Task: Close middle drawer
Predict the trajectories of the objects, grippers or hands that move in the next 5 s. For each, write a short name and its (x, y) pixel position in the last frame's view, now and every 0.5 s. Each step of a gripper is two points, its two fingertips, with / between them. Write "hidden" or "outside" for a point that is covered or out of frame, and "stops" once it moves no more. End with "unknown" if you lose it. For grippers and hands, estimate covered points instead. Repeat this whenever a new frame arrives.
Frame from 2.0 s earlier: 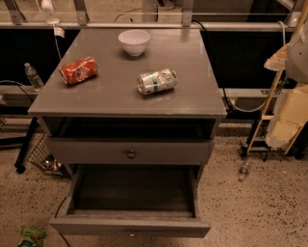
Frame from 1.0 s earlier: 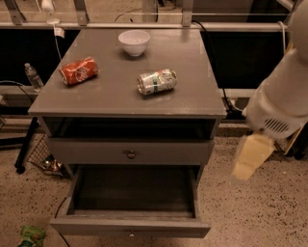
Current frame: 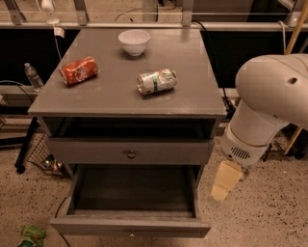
robot gripper: (215, 204)/(228, 151) (199, 223)/(215, 180) (182, 245)/(202, 212) (175, 245)/(209, 222) (172, 245)/(211, 230) (169, 245)/(209, 237) (165, 245)/(205, 245) (169, 245)/(193, 245) (169, 245)/(182, 245) (166, 245)/(173, 245) (157, 245)/(163, 245)

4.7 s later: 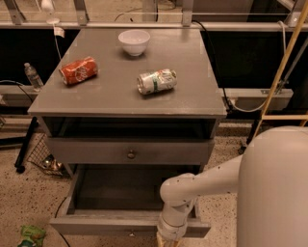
gray wooden drawer: (133, 199) (133, 199) (133, 199) (134, 193) (134, 187) (135, 182) (135, 177) (135, 174) (136, 168) (136, 165) (136, 164)
robot gripper: (163, 245)/(170, 245) (155, 245)/(160, 245) (152, 245)/(156, 245) (147, 236)/(150, 237) (142, 225)/(145, 223) (138, 213)/(139, 210) (134, 206)/(134, 203) (135, 200)/(135, 197) (134, 193)/(134, 190) (132, 188)/(132, 185) (132, 187)/(132, 184)

